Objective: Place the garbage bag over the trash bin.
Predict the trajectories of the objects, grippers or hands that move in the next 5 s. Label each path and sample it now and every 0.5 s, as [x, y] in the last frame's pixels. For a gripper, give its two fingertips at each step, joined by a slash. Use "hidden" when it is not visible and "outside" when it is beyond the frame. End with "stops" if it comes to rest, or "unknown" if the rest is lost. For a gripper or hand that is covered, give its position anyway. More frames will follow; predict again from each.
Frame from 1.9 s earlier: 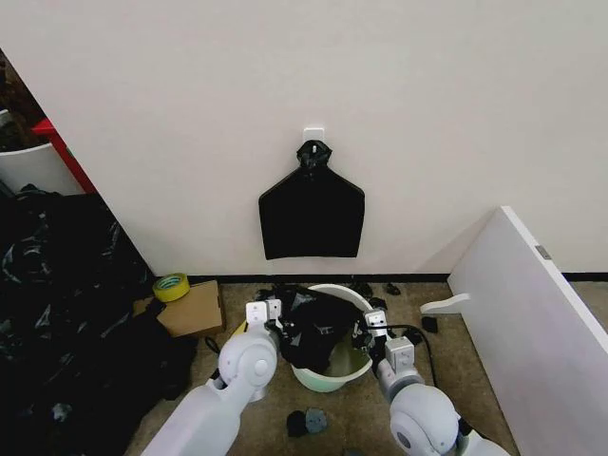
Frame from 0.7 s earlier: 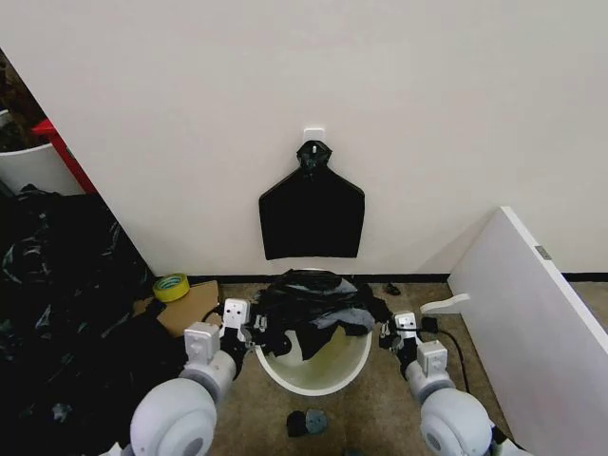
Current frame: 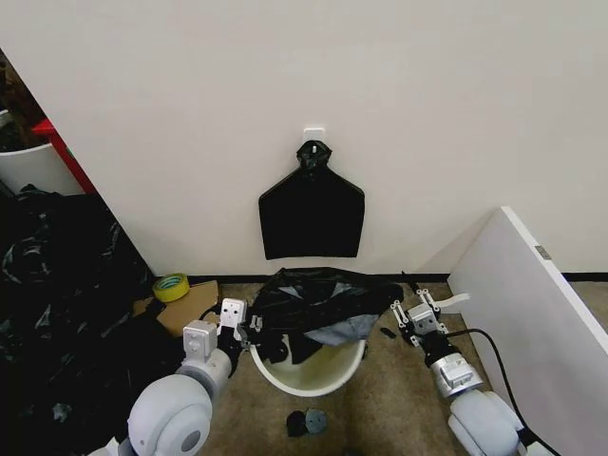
black garbage bag: [321, 313] [321, 319] [321, 324] [321, 326] [320, 328] [320, 331] [322, 340] [331, 340] [327, 328] [319, 313] [311, 299]
pale green round trash bin: [309, 336] [300, 342] [305, 343] [304, 344] [303, 346] [305, 348] [306, 358] [312, 359] [316, 346] [317, 330] [309, 313]
robot's left gripper: [259, 306]/[262, 306] [256, 307]/[259, 308] [260, 312]/[262, 312] [260, 312]/[262, 313] [259, 314]/[261, 315] [261, 316]/[263, 317] [263, 324]/[266, 324] [277, 322]/[279, 323] [279, 303]/[281, 304] [267, 294]/[269, 294] [254, 279]/[256, 280]
robot's right gripper: [402, 276]/[389, 282] [379, 273]/[351, 299] [346, 292]/[331, 320] [337, 309]/[333, 322] [343, 301]/[334, 334] [334, 306]/[329, 322] [330, 307]/[329, 307] [357, 284]/[357, 285] [366, 284]/[366, 284] [406, 269]/[389, 276] [362, 301]/[331, 334]

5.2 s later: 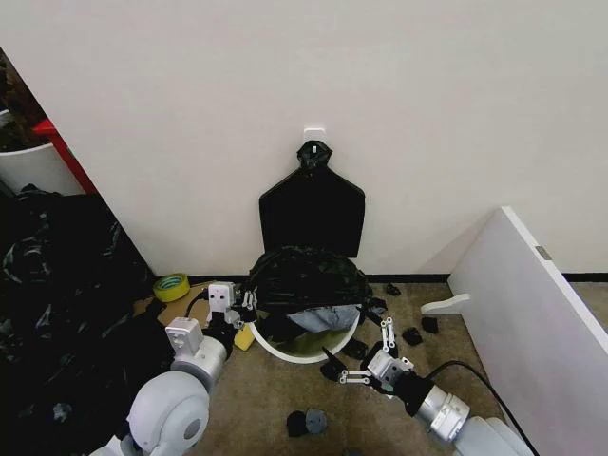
black garbage bag: [308, 293] [311, 292] [313, 293] [312, 299] [313, 301] [313, 292] [307, 284] [312, 290] [329, 303] [350, 317] [355, 324]
pale green round trash bin: [306, 306] [310, 305] [312, 305] [311, 303] [311, 297] [311, 289] [307, 284] [312, 290] [328, 302] [348, 314] [353, 320]
robot's left gripper: [254, 279]/[256, 279] [257, 278]/[260, 278] [260, 278]/[262, 278] [258, 277]/[260, 277] [257, 270]/[259, 269] [263, 274]/[265, 273] [251, 269]/[253, 269] [260, 276]/[262, 276] [277, 273]/[279, 273] [308, 293]/[310, 294] [307, 296]/[309, 297]
robot's right gripper: [355, 310]/[327, 347] [357, 301]/[336, 324] [344, 310]/[342, 312] [324, 346]/[324, 346] [313, 388]/[313, 388] [336, 341]/[336, 341] [387, 322]/[373, 333] [427, 273]/[396, 276] [376, 294]/[370, 294] [352, 300]/[352, 300] [360, 296]/[359, 296]

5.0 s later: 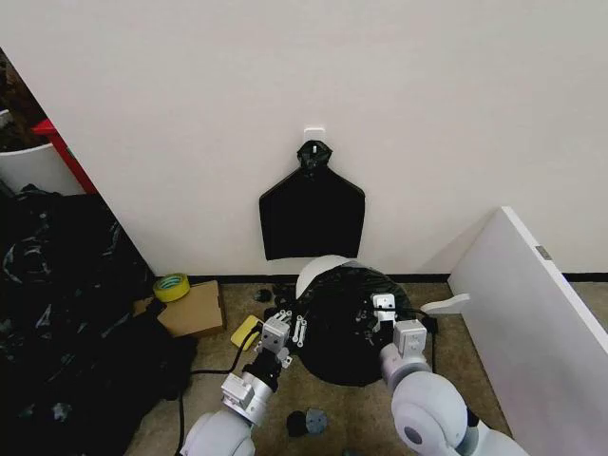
robot's right gripper: [360, 296]/[359, 296] [363, 286]/[363, 286] [335, 312]/[334, 312] [327, 313]/[327, 313] [335, 304]/[335, 304] [340, 298]/[340, 298] [328, 303]/[328, 303] [349, 283]/[349, 283] [359, 279]/[359, 279] [334, 300]/[334, 300] [352, 304]/[352, 304]

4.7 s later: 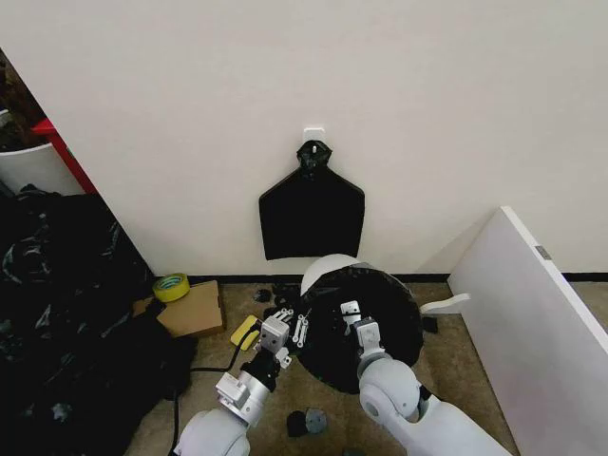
black garbage bag: [360, 327] [361, 327] [360, 325] [351, 319] [337, 298] [313, 273] [299, 264] [299, 263] [301, 267] [306, 299] [308, 339]
pale green round trash bin: [359, 322] [360, 323] [358, 320] [350, 317] [337, 297] [313, 274] [301, 265] [301, 263] [303, 268] [306, 300] [308, 343]
robot's left gripper: [310, 294]/[312, 296] [309, 293]/[311, 294] [311, 296]/[313, 297] [307, 293]/[309, 294] [285, 278]/[287, 278] [259, 271]/[260, 270] [251, 270]/[252, 269] [253, 267]/[254, 266] [251, 268]/[252, 267] [258, 298]/[260, 297] [264, 330]/[265, 329]
robot's right gripper: [338, 307]/[338, 307] [347, 301]/[347, 301] [338, 314]/[338, 314] [337, 299]/[337, 299] [339, 268]/[314, 282] [415, 271]/[360, 281] [399, 292]/[354, 300] [386, 288]/[345, 300] [401, 275]/[358, 289] [447, 265]/[398, 269] [426, 263]/[378, 270]

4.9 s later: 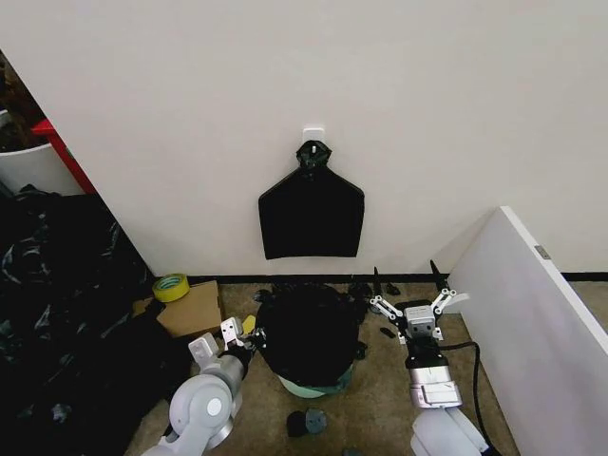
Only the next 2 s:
robot's left gripper: [263, 327]/[265, 326] [249, 334]/[263, 327] [223, 342]/[257, 328] [200, 274]/[241, 265] [146, 243]/[199, 242]
robot's right gripper: [427, 262]/[379, 270] [425, 263]/[376, 271] [426, 264]/[376, 272] [434, 261]/[383, 265] [495, 237]/[438, 237]

